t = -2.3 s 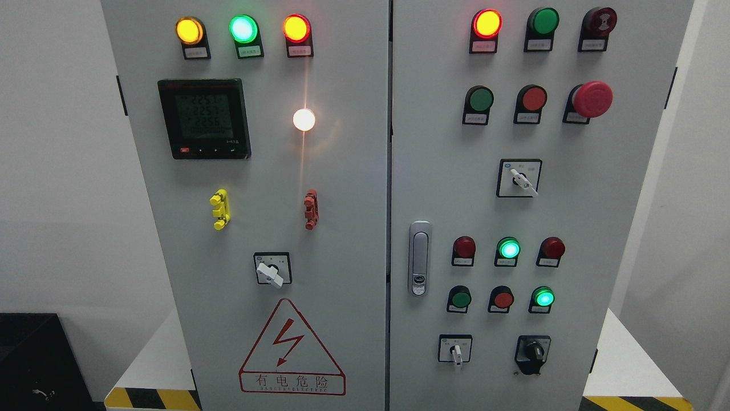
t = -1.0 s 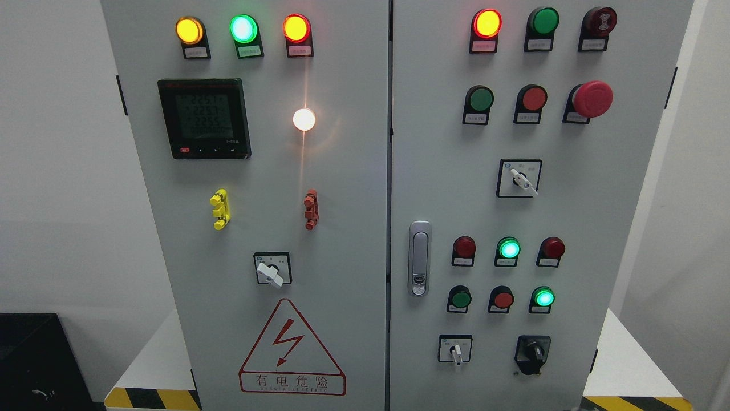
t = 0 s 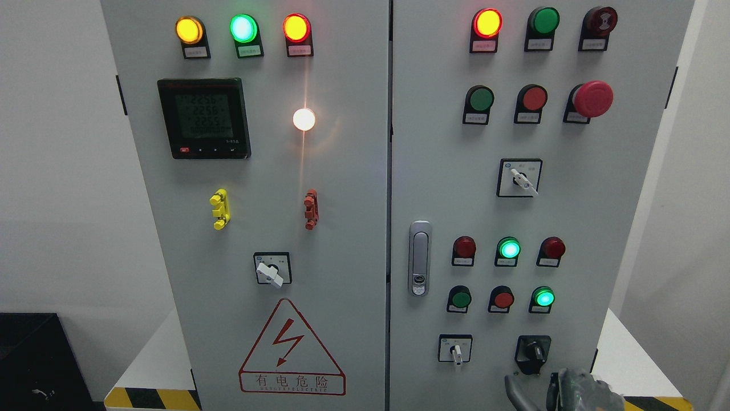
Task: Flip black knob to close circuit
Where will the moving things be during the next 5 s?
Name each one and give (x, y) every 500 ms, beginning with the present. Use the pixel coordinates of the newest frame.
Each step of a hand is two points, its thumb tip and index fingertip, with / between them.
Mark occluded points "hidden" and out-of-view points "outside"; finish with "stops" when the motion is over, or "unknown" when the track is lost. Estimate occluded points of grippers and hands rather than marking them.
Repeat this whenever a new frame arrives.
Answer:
grey robot hand: (508, 377)/(554, 376) (509, 370)/(555, 370) (512, 366)/(559, 366) (516, 364)/(563, 364) (521, 365)/(568, 365) (525, 365)/(573, 364) (529, 366)/(577, 364) (533, 366)/(581, 363) (536, 366)/(583, 360) stops

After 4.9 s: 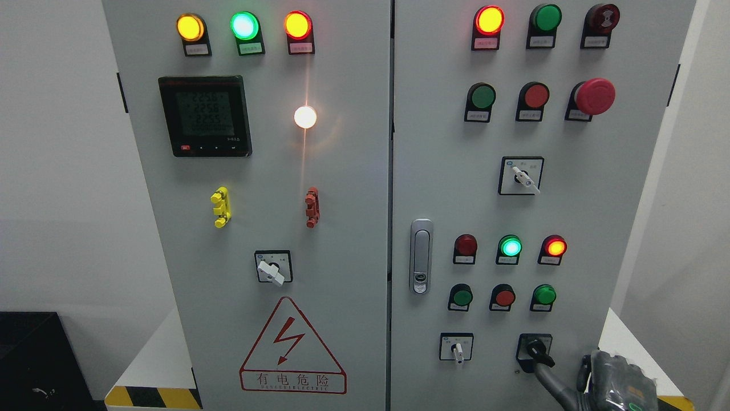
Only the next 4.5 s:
grey robot hand: (540, 365)/(586, 357) (538, 366)/(585, 358) (535, 366)/(582, 360) (528, 363)/(576, 360) (524, 364)/(572, 362) (517, 370)/(564, 368) (518, 380)/(554, 385) (525, 394)/(552, 400) (534, 410)/(559, 405) (551, 410)/(573, 393)

